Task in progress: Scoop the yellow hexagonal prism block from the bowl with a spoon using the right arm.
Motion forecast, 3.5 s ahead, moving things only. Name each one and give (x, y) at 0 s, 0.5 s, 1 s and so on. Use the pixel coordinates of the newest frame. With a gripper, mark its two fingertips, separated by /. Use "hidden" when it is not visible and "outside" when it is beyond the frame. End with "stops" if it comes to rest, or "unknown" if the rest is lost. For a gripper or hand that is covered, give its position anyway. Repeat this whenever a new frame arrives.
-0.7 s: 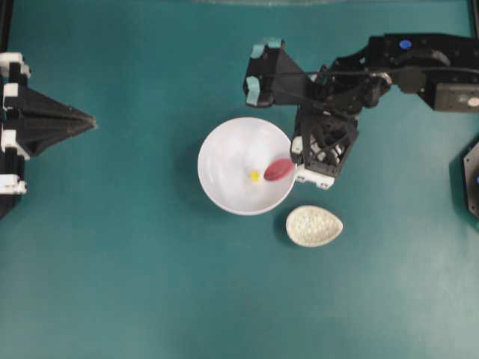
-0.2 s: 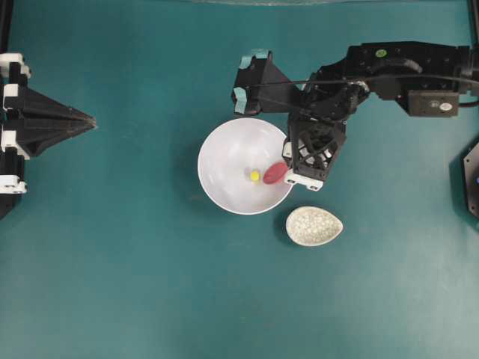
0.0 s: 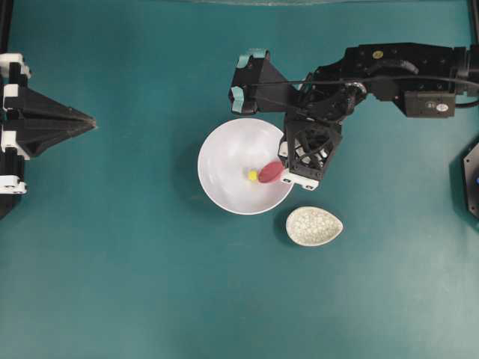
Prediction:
yellow hexagonal block: (252, 176) (242, 168) (232, 159) (223, 153) (224, 152) (229, 154) (227, 155) (222, 159)
red spoon: (284, 165) (272, 163) (260, 160) (253, 158) (254, 155) (257, 153) (258, 155) (256, 159)
robot's right gripper: (285, 171)/(289, 147) (276, 177)/(280, 153) (260, 166)/(265, 142) (257, 163)/(263, 140) (264, 159)/(270, 136) (266, 162)/(272, 138) (272, 164)/(277, 139) (272, 169)/(275, 142)

